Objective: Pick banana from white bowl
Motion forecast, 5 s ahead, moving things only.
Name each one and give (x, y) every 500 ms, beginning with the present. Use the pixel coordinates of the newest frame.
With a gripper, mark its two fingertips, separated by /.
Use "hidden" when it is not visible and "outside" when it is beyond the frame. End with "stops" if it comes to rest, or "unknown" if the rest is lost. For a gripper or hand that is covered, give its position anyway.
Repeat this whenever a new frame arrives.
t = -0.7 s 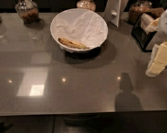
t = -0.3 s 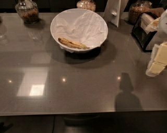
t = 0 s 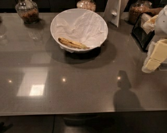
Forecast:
robot gripper: (145, 70)/(144, 26) (130, 61)/(133, 22) (114, 52)/(119, 20) (101, 45)/(107, 20) (94, 42)/(101, 19) (87, 39)/(94, 18) (79, 37)/(84, 19) (74, 40)/(77, 28) (72, 43)/(74, 33) (72, 45)/(74, 36) (72, 45)/(73, 39)

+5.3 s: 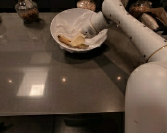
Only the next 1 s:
banana: (73, 43) (73, 41) (74, 37)
robot gripper: (71, 45)/(73, 40) (72, 43)/(73, 39) (73, 39)/(74, 34)

